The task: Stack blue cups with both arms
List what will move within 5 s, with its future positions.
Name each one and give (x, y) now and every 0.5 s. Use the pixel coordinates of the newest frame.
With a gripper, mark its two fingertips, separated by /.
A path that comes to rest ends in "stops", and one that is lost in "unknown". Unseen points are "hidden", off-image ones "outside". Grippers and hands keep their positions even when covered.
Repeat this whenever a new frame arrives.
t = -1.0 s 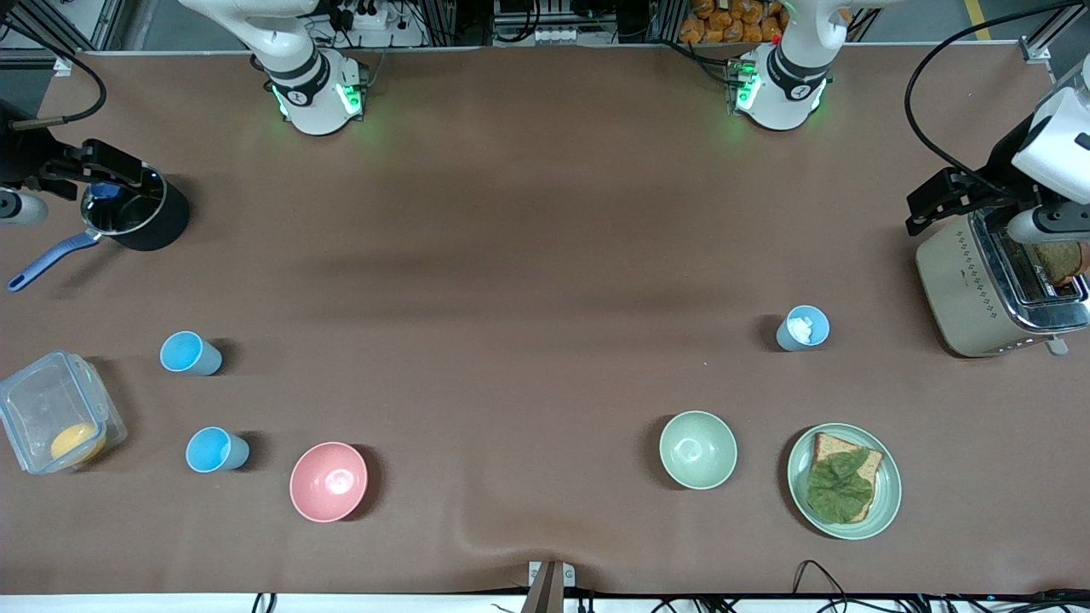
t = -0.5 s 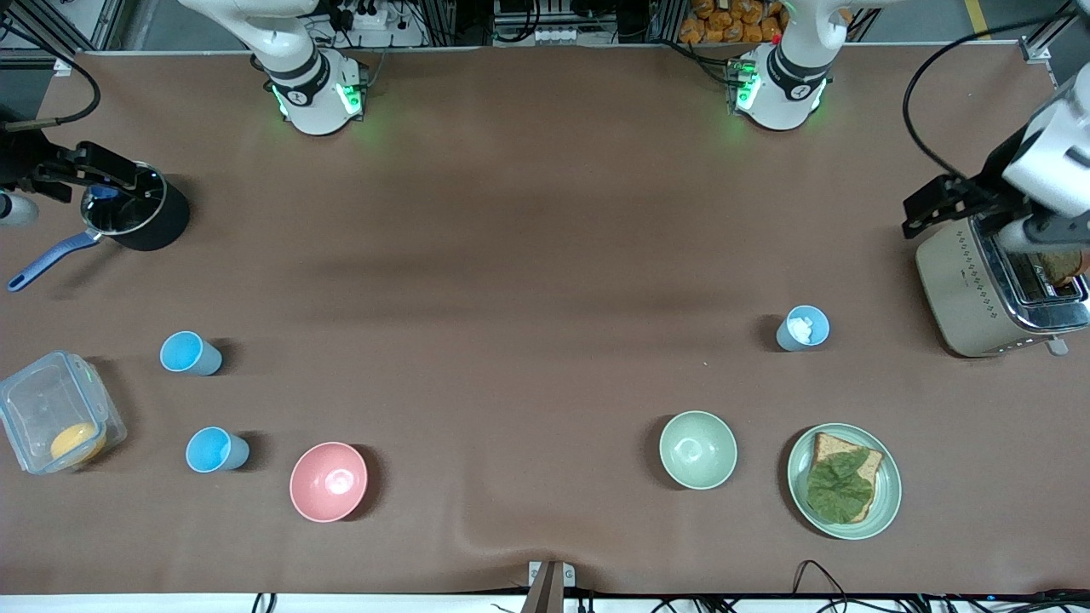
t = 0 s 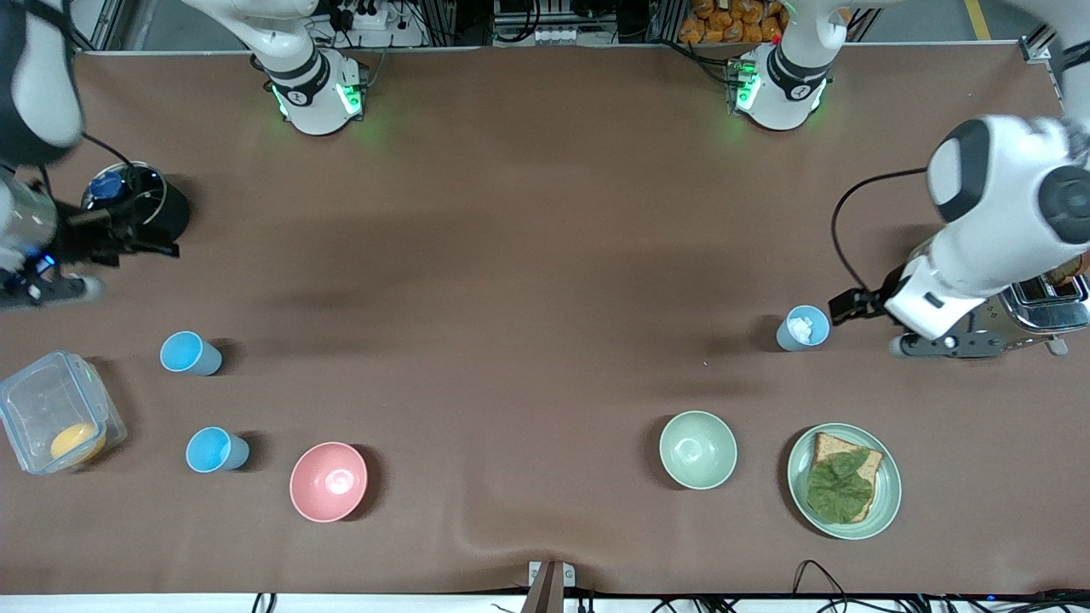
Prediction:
bright blue cup: (189, 354) (189, 354) (189, 354) (189, 354) (189, 354) (174, 303) (165, 254) (216, 237) (356, 231) (415, 240) (474, 249)
pale blue cup with white inside: (802, 329) (802, 329) (802, 329) (770, 327) (650, 302) (583, 286) (525, 272) stops
robot's left gripper: (836, 321)/(892, 319) (813, 337)/(860, 333) (801, 331)/(834, 329) (788, 330)/(790, 330) (666, 304)/(668, 304) (549, 256)/(551, 256) (536, 275)/(546, 273) (558, 295)/(605, 282) (709, 297)/(775, 283) (850, 262)/(922, 253) (910, 226)/(985, 220)
robot's right gripper: (119, 261)/(174, 252) (114, 325)/(165, 306) (118, 358)/(162, 337) (136, 373)/(177, 354) (168, 370)/(181, 364) (172, 327)/(173, 326) (152, 264)/(153, 263) (205, 253)/(206, 252) (346, 242)/(348, 241) (459, 244)/(460, 244) (503, 251)/(505, 251)

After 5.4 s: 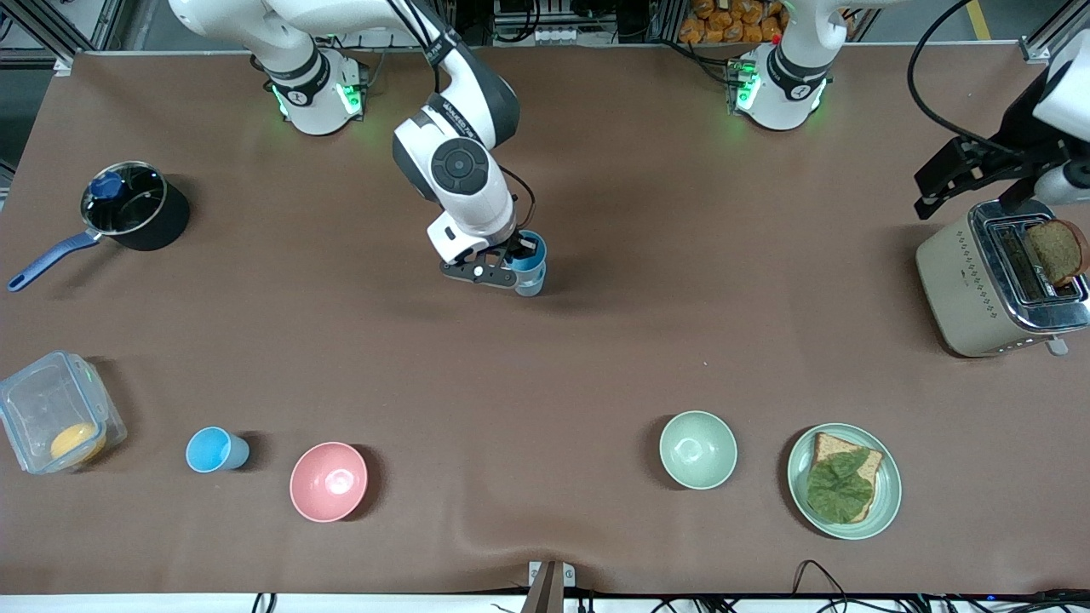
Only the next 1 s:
robot's right gripper: (507, 256)/(509, 257) (478, 251)/(510, 259) (312, 264)/(366, 264)

